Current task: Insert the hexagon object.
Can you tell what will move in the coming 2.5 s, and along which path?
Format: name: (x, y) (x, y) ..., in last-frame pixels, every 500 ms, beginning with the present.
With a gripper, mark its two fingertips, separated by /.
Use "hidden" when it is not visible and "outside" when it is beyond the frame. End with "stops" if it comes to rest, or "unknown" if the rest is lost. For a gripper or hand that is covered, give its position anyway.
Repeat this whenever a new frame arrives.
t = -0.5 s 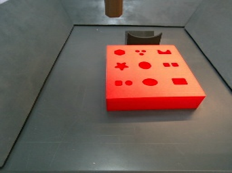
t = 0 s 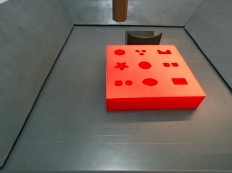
brown hexagonal peg: (120, 4) (120, 7) (125, 26) (121, 31) (118, 37) (120, 42)
robot gripper: outside outside (119, 23)/(132, 19) (115, 29)/(128, 25) (112, 34)/(125, 31) (114, 39)/(127, 36)

